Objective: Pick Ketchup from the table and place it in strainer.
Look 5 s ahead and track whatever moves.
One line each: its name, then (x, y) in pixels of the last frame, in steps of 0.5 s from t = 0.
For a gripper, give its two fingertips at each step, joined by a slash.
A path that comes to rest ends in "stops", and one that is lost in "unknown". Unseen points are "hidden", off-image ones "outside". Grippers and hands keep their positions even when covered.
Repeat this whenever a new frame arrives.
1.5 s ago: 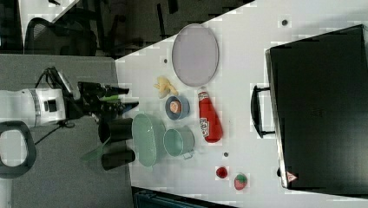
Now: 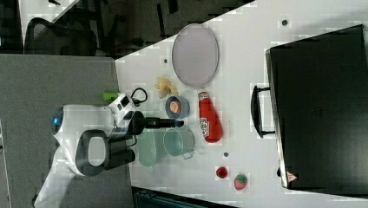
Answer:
red ketchup bottle: (210, 118) (210, 118) (210, 118) (210, 118) (210, 117) (198, 117) (170, 120) (143, 124) (135, 131) (131, 140) (142, 140)
robot gripper: (183, 124)/(175, 123) (194, 117)/(186, 118) (206, 121)/(198, 121) (216, 122)/(206, 122) (222, 122)/(210, 122) (209, 122)/(199, 123) (182, 126)/(172, 127) (154, 130)/(146, 131) (145, 138)/(138, 139) (140, 148)/(134, 147) (146, 149)/(140, 149)

